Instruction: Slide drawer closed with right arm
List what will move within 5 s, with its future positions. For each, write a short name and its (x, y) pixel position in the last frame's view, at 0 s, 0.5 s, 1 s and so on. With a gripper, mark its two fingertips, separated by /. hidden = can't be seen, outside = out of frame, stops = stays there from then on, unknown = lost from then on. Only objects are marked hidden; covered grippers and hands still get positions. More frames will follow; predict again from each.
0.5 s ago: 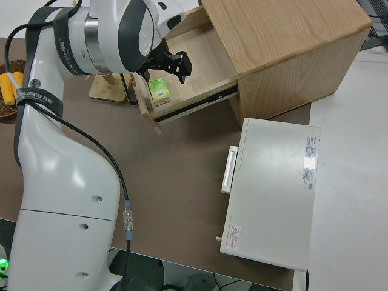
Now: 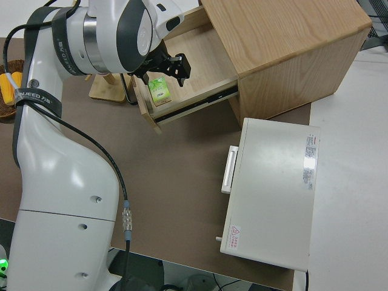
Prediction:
wooden drawer with black handle: (180, 69) (180, 69) (180, 69) (180, 69) (180, 69) (180, 69) (180, 69) (180, 69) (183, 68) (186, 67) (191, 65)
green tea packet: (159, 91) (159, 91) (159, 91) (159, 91) (159, 91) (159, 91) (159, 91) (159, 91) (162, 90) (165, 88) (170, 86)
black robot gripper: (146, 84)/(181, 86) (151, 84)/(175, 86) (156, 84)/(169, 85) (158, 84)/(161, 85) (120, 84)/(123, 83) (85, 85)/(88, 81) (91, 93)/(94, 90) (96, 102)/(100, 99) (110, 100)/(113, 97) (124, 98)/(128, 95) (140, 95)/(143, 92)

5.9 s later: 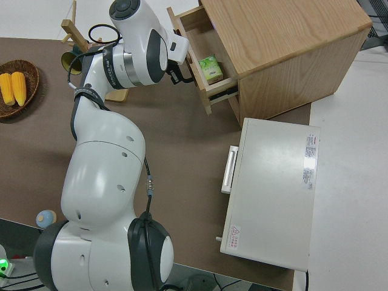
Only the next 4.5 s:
wooden drawer with black handle: (230, 49) (245, 42) (256, 38) (260, 36) stops
black robot gripper: (183, 81)/(186, 78) (198, 74)/(201, 71) (208, 70)/(211, 67) (212, 69)/(215, 66) (193, 72)/(197, 68) (168, 76)/(173, 71) (159, 83)/(164, 80) (151, 91)/(156, 90) (144, 97)/(150, 98) (136, 96)/(161, 97)

